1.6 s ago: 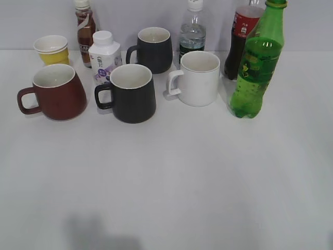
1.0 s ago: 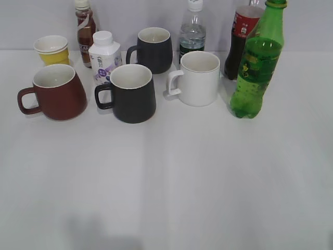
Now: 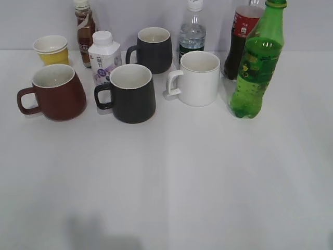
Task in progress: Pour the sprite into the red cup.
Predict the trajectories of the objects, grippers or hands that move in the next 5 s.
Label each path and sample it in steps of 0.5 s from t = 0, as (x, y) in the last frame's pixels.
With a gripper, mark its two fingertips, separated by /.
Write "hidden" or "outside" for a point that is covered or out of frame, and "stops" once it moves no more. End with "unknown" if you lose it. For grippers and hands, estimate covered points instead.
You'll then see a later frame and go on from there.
robot's left gripper: outside outside outside outside/(9, 99) (15, 106)/(29, 107) (17, 99)/(31, 101) (15, 95)/(29, 96) (16, 95)/(29, 97) (21, 92)/(33, 93) (28, 89)/(38, 90) (40, 85)/(45, 86)
robot's right gripper: outside outside outside outside (328, 56)/outside (317, 69)/outside (317, 68)/outside (317, 68)/outside (317, 68)/outside (317, 69)/outside (312, 67)/outside

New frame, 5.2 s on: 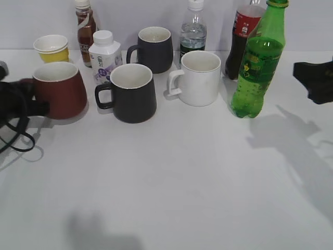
red mug: (57, 90) (40, 86) (61, 95) (83, 108) (105, 120) (125, 119) (145, 118) (161, 119) (184, 121) (189, 129) (190, 134)
green Sprite bottle: (259, 63) (259, 62) (260, 61) (262, 53) (262, 44) (254, 37) (245, 30) (235, 34) (232, 49) (234, 61) (236, 64)
robot's left gripper: (32, 84)/(36, 84) (12, 75)/(16, 76) (34, 78)/(39, 80) (70, 94)/(74, 96) (84, 96)/(87, 98) (118, 90)/(122, 92) (132, 94)/(135, 97) (143, 91)/(146, 93) (171, 95)/(174, 98) (173, 96)/(176, 99) (177, 100)/(179, 104)
robot's right gripper: (298, 68)/(332, 59) (258, 75)/(288, 67) (236, 81)/(261, 73) (234, 71)/(252, 66) (238, 54)/(256, 46) (236, 32)/(255, 18) (224, 45)/(237, 25) (221, 62)/(228, 37) (225, 69)/(228, 43) (230, 70)/(230, 44) (233, 65)/(230, 41)

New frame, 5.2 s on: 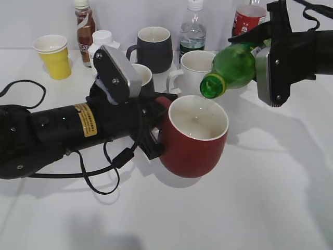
red mug: (190, 135) (190, 135) (190, 135) (190, 137) (189, 138) (189, 138) (189, 139) (188, 140) (188, 125) (176, 102) (129, 81)
green Sprite bottle: (236, 65) (236, 65) (237, 65) (237, 62) (238, 58) (240, 52) (240, 52) (240, 52) (239, 48) (247, 22) (264, 17)
robot's left gripper: (177, 100)/(180, 104) (177, 100)/(180, 104) (177, 100)/(180, 104) (176, 102)/(179, 106) (176, 103)/(179, 106) (176, 103)/(179, 106) (176, 104)/(179, 107) (176, 104)/(179, 108) (172, 94)/(175, 97) (159, 76)/(163, 78) (101, 59)/(105, 61)
robot's right gripper: (233, 65)/(230, 41) (234, 62)/(230, 38) (234, 61)/(230, 38) (236, 56)/(232, 32) (236, 53)/(233, 30) (238, 48)/(234, 24) (238, 48)/(234, 24) (238, 48)/(235, 23) (238, 50)/(238, 24) (231, 49)/(242, 26) (244, 38)/(262, 24)

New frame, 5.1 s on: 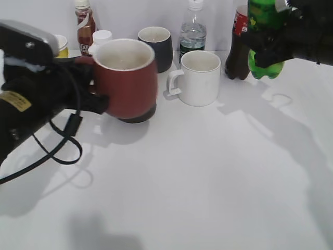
red mug: (121, 78) (74, 64) (38, 63) (43, 77) (56, 78) (58, 87) stops
green Sprite bottle: (267, 17) (266, 11) (270, 6) (275, 5) (280, 14) (283, 17) (283, 18) (280, 26) (274, 39) (263, 48) (260, 57)
robot's left gripper: (92, 61)/(96, 62) (40, 59)/(44, 59) outside (6, 75)/(10, 75) (25, 71)/(30, 72) (28, 83)/(32, 83) (31, 81)/(35, 81) (22, 84)/(35, 85) (23, 86)/(37, 87) (24, 90)/(38, 90) (25, 94)/(38, 94)
robot's right gripper: (244, 36)/(262, 23) (242, 29)/(260, 19) (250, 8)/outside (258, 7)/(278, 3) (261, 18)/(281, 15) (262, 21)/(282, 18) (262, 22)/(282, 19) (262, 22)/(282, 19) (248, 53)/(265, 51) (239, 64)/(256, 60) (235, 72)/(252, 67)

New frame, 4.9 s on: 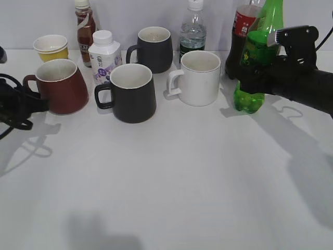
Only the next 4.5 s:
robot's left gripper: (27, 97)/(40, 98) (20, 91)/(34, 90) (5, 82)/(19, 82) outside/(10, 109) outside outside stops
robot's right gripper: (235, 71)/(252, 67) (234, 74)/(257, 68) (243, 88)/(268, 81) (287, 105)/(319, 103) outside outside outside stops

